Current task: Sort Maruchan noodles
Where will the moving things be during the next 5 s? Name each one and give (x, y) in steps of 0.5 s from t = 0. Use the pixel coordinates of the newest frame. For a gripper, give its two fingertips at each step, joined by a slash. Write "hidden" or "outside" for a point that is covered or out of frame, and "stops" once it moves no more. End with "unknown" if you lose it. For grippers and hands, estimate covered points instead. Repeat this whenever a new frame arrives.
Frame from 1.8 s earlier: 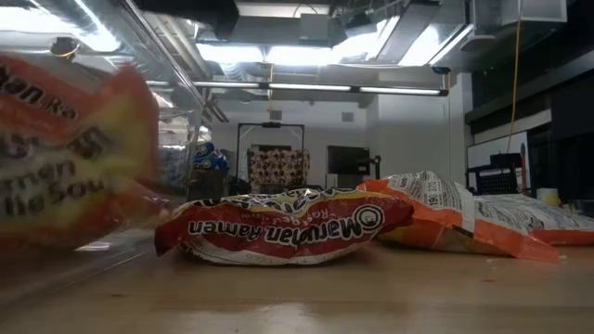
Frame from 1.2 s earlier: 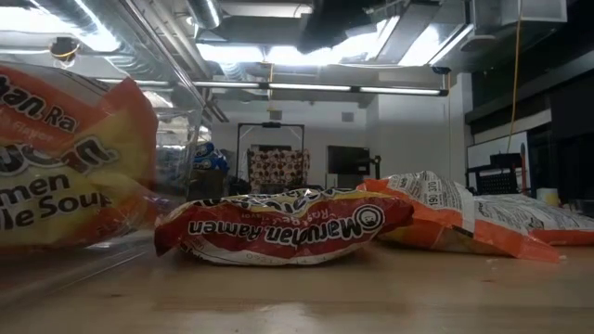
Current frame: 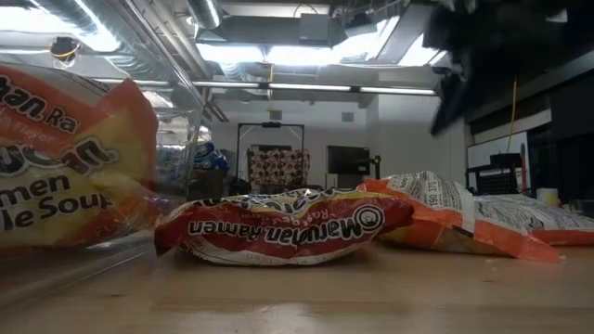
orange and white ramen packet: (529, 219) (529, 219) (529, 219) (528, 220) (527, 221) (488, 208) (404, 157) (347, 71) (275, 8) (177, 3) (174, 8)
robot's right gripper: (446, 121)/(432, 131) (460, 158)/(438, 155) (487, 187)/(466, 181) (485, 200)/(460, 201) (487, 221)/(465, 221) (452, 203)/(451, 203) (388, 126)/(388, 126) (339, 12)/(339, 12) outside outside outside

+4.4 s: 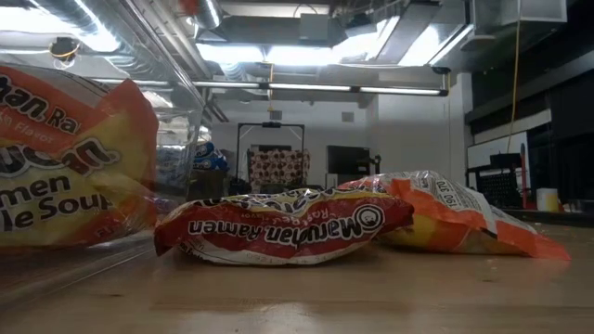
orange and white ramen packet: (178, 2) (175, 7) (173, 11) (170, 17) (170, 24) (172, 28) (193, 63) (196, 68) (205, 69) (217, 68) (215, 66)
robot's left gripper: outside outside outside outside outside outside outside (199, 16)/outside (202, 42)/(205, 24) (211, 72)/(216, 56) (213, 64)/(213, 63)
robot's right gripper: outside outside outside outside outside outside (198, 24)/(198, 24) (215, 39)/(215, 39) (214, 35)/(214, 35) (213, 33)/(213, 33) (220, 35)/(220, 35)

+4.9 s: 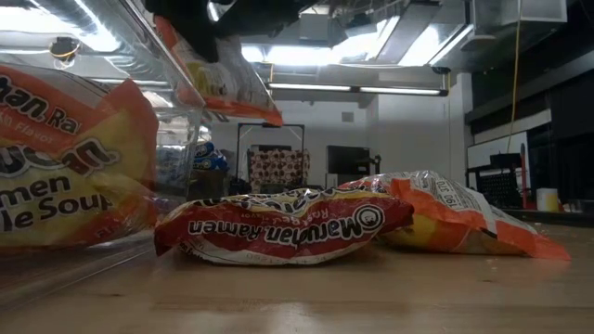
orange and yellow ramen packet: (65, 158) (65, 158) (65, 158) (65, 160) (64, 172) (61, 186) (61, 186) (61, 184) (60, 179) (60, 174) (59, 172)
orange and white ramen packet: (217, 72) (206, 39) hidden (16, 16) (49, 40) (53, 66) (55, 93) (54, 108) (51, 105) (47, 103) (46, 102)
orange and white ramen packet: (449, 215) (449, 215) (449, 215) (449, 215) (449, 215) (449, 215) (449, 215) (449, 216) (448, 217) (447, 219) (408, 181)
robot's left gripper: (214, 65)/(214, 64) (200, 22)/(200, 22) outside outside outside (67, 27)/outside (57, 21)/outside (79, 143)/(51, 135) (109, 25)/outside outside outside
robot's right gripper: (213, 32)/(213, 32) (318, 21)/(311, 29) outside outside (378, 0)/(368, 13) (382, 10)/(371, 21) (381, 15)/(371, 26) (387, 78)/(376, 84) (408, 122)/(384, 135) (418, 170)/(364, 181) (391, 210)/(363, 209)

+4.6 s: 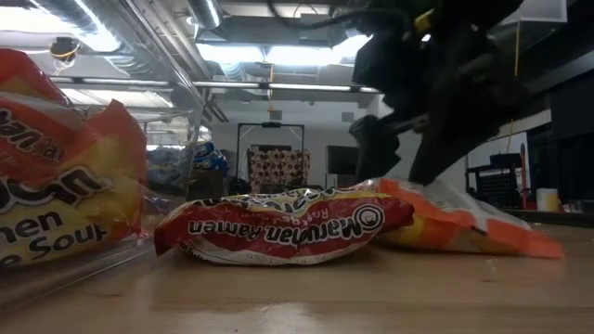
orange and white ramen packet: (447, 219) (398, 172) (349, 124) (318, 89) (291, 55) (264, 22) (265, 23) (277, 30) (286, 45) (295, 59) (289, 57)
robot's left gripper: outside outside (185, 2)/outside (188, 5)/outside (214, 5)/outside outside outside (239, 9)/outside (244, 16)/(249, 4) (241, 43)/(246, 25) (260, 58)/(274, 33)
robot's right gripper: (408, 186)/(358, 192) (388, 210)/(367, 209) (342, 135)/(340, 136) outside outside (257, 1)/(256, 1) (258, 3)/(258, 3) (263, 8)/(262, 9) (276, 27)/(275, 27) (281, 38)/(281, 38) (285, 47)/(285, 47)

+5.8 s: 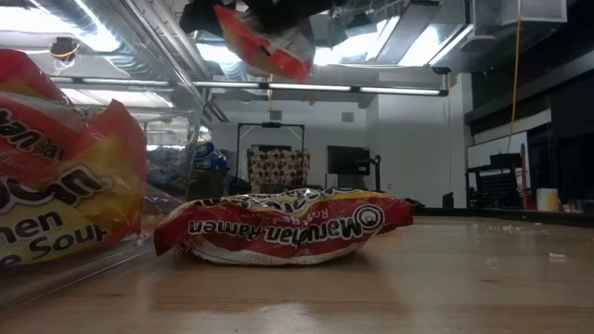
orange and white ramen packet: (267, 41) (263, 34) (241, 29) (221, 26) hidden hidden hidden hidden hidden hidden hidden
robot's left gripper: (257, 52)/(277, 29) (258, 49)/(272, 31) (254, 51)/(261, 41) outside outside outside outside outside outside outside outside
robot's right gripper: (265, 27)/(265, 27) (261, 21)/(261, 21) (277, 33)/(270, 33) (376, 18)/(353, 29) (386, 11)/(362, 25) (391, 15)/(366, 29) (392, 16)/(368, 30) (393, 17)/(368, 30) (394, 17)/(369, 31) (398, 20)/(372, 33) (399, 21)/(373, 34)

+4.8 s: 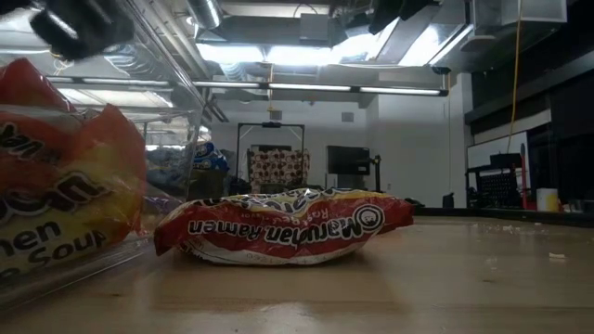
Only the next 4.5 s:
orange and white ramen packet: hidden hidden hidden hidden hidden hidden (336, 193) (317, 145) (305, 94) (293, 44)
robot's left gripper: outside outside outside outside outside outside (219, 14)/outside (233, 66)/(240, 42) (235, 74)/(239, 51) (247, 53)/(248, 29)
robot's right gripper: (399, 21)/(373, 34) (384, 42)/(367, 49) (348, 142)/(354, 151) (339, 189)/(351, 198) (336, 214)/(349, 223) (341, 215)/(343, 217) (334, 174)/(334, 174) (322, 115)/(322, 115) (300, 39)/(300, 39) (294, 7)/(294, 7)

